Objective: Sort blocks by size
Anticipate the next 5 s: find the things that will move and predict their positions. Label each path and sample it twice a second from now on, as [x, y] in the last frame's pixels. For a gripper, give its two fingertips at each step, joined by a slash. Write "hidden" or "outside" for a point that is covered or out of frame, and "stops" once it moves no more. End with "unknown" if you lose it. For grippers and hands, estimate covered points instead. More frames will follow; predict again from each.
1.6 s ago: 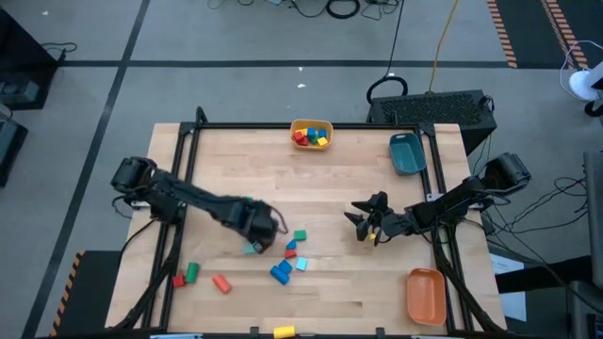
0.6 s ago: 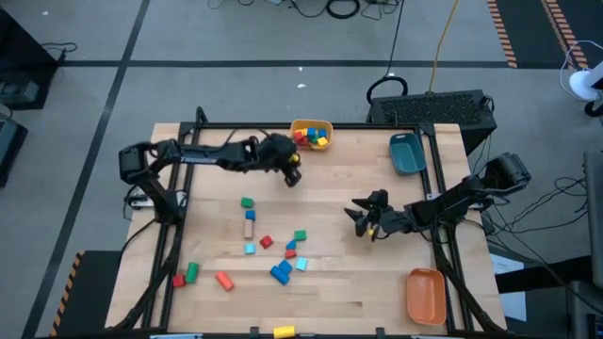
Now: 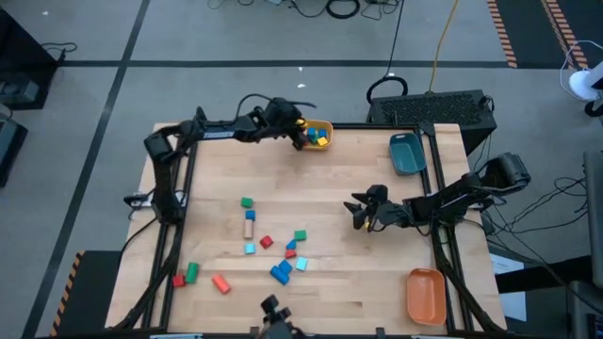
robot's left gripper: [300, 123]/[304, 128] [299, 123]/[304, 128] [299, 124]/[305, 132] [293, 141]/[298, 151] [273, 181]/[276, 193] [251, 213]/[256, 225] [231, 239]/[237, 251] [207, 260]/[210, 274] [191, 274]/[193, 288] [180, 273]/[183, 287] [180, 272]/[182, 285]

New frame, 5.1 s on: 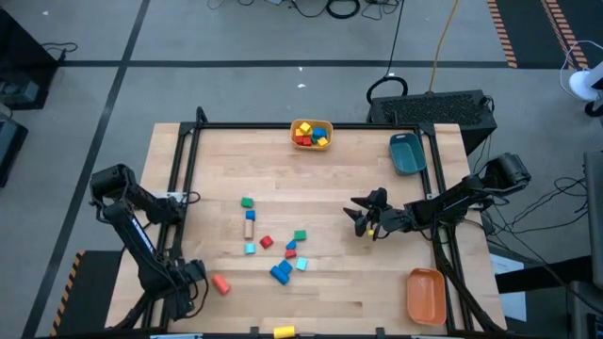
red cube: hidden hidden hidden hidden hidden hidden [300, 125] [300, 126] [301, 130] [300, 136] [300, 138]
robot's left gripper: [179, 273]/[181, 287] [178, 275]/[180, 284] [186, 266]/[188, 275] [209, 249]/[211, 257] [230, 219]/[232, 227] [269, 182]/[271, 189] [296, 131]/[301, 137] [299, 126]/[303, 131] [300, 130]/[304, 136] [299, 130]/[304, 136] [305, 132]/[310, 139]
robot's right gripper: [343, 208]/[350, 199] [343, 208]/[350, 199] [343, 208]/[350, 199] [343, 208]/[350, 200] [343, 209]/[350, 200] [343, 211]/[350, 202] [343, 210]/[349, 201] [343, 199]/[351, 191] [343, 194]/[350, 187] [341, 194]/[348, 187] [333, 194]/[341, 184]

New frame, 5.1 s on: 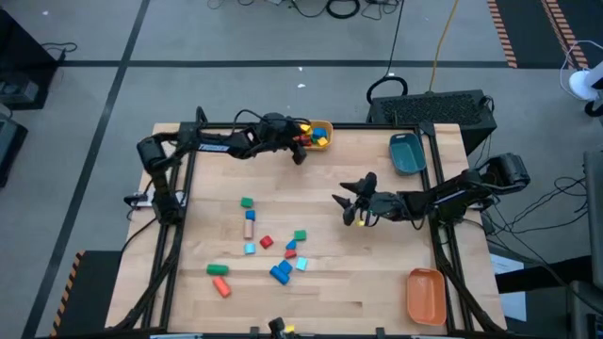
plain wooden cylinder: [249, 229] [249, 229] [249, 229] [249, 229] [249, 229] hidden hidden hidden hidden [261, 231] [261, 230]
blue cube: [250, 215] [250, 215] [250, 215] [250, 215] [250, 215] [254, 215] [260, 215] stops
robot's left gripper: [307, 133]/[311, 140] [308, 153]/[310, 162] [284, 178]/[286, 188] [256, 194]/[259, 203] [232, 210]/[236, 219] [238, 215]/[242, 223] [257, 216]/[260, 225] [240, 219]/[243, 228] [243, 228]/[244, 238] [253, 225]/[255, 234] [252, 220]/[254, 229]
robot's right gripper: [332, 195]/[339, 184] [326, 202]/[331, 191] [312, 215]/[315, 202] [283, 228]/[283, 214] [277, 225]/[277, 212] [280, 227]/[280, 213] [280, 229]/[280, 216] [267, 235]/[266, 221] [261, 235]/[259, 222] [264, 238]/[262, 225] [269, 240]/[266, 227]

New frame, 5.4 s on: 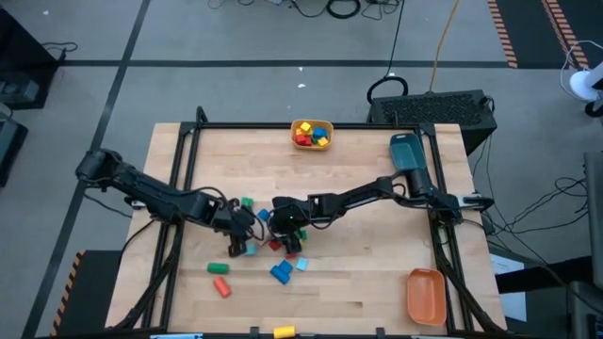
red cube: [275, 244] [276, 243] [278, 241] [278, 244] [277, 249] [276, 255] stops
robot's left gripper: [249, 229]/[251, 238] [259, 233]/[260, 242] [261, 222]/[264, 231] [265, 219]/[267, 228] [266, 218]/[268, 227] [266, 217]/[268, 226] [266, 214]/[269, 223] stops
robot's right gripper: [271, 238]/[268, 226] [271, 238]/[268, 225] [274, 236]/[271, 223] [278, 233]/[274, 220] [279, 234]/[275, 222] [278, 234]/[276, 228] [292, 228]/[290, 221] [303, 222]/[302, 215] [310, 214]/[309, 207] [333, 204]/[333, 197] [367, 180]/[371, 174]

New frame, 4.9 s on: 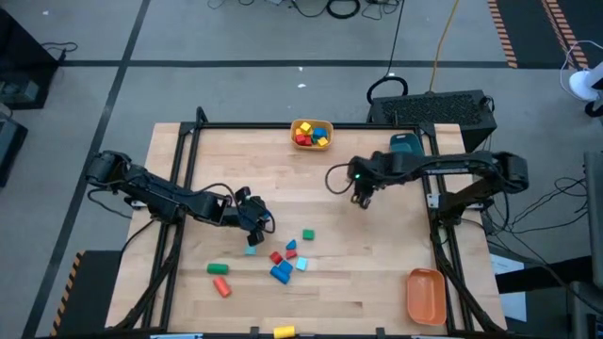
robot's left gripper: [267, 211]/[270, 220] [267, 208]/[270, 217] [267, 210]/[269, 219] [267, 207]/[270, 217] [266, 208]/[268, 217] [257, 218]/[260, 227] [259, 241]/[259, 251] [266, 269]/[264, 280] [273, 306]/[270, 319] [273, 324]/[270, 337] [276, 327]/outside
robot's right gripper: [358, 185]/[361, 179] [390, 166]/[395, 162] [403, 153]/[409, 150] [402, 158]/[411, 153] [390, 152]/[399, 146] [353, 167]/[361, 159] [324, 214]/[328, 203] [305, 237]/[307, 226] [306, 237]/[309, 226] [306, 238]/[310, 228] [308, 242]/[313, 232]

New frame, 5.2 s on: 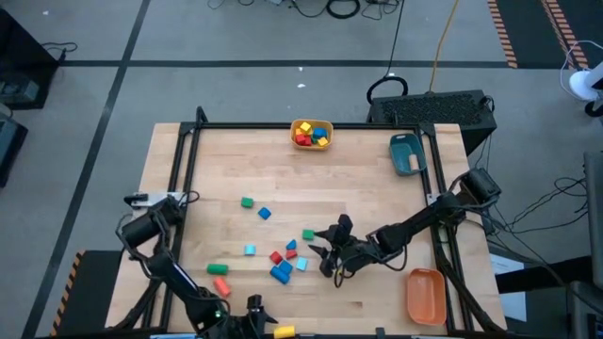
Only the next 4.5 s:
yellow cylinder: [284, 331] [285, 327] [285, 323] [286, 319] [299, 287] [316, 244] [325, 217] [327, 208] [335, 194] hidden
robot's left gripper: [278, 325]/outside [280, 322]/outside [280, 325]/[280, 337] [282, 316]/[282, 326] [293, 283]/[294, 292] [311, 243]/[312, 252] [319, 211]/[320, 220] [325, 204]/[326, 213] [324, 194]/[326, 205] [314, 182]/[316, 193]
robot's right gripper: [309, 245]/[314, 235] [309, 245]/[314, 235] [309, 246]/[314, 236] [310, 247]/[314, 237] [311, 251]/[314, 239] [319, 248]/[320, 229] [327, 221]/[328, 203] [327, 216]/[328, 200] [330, 201]/[331, 194] [365, 162]/[369, 156]

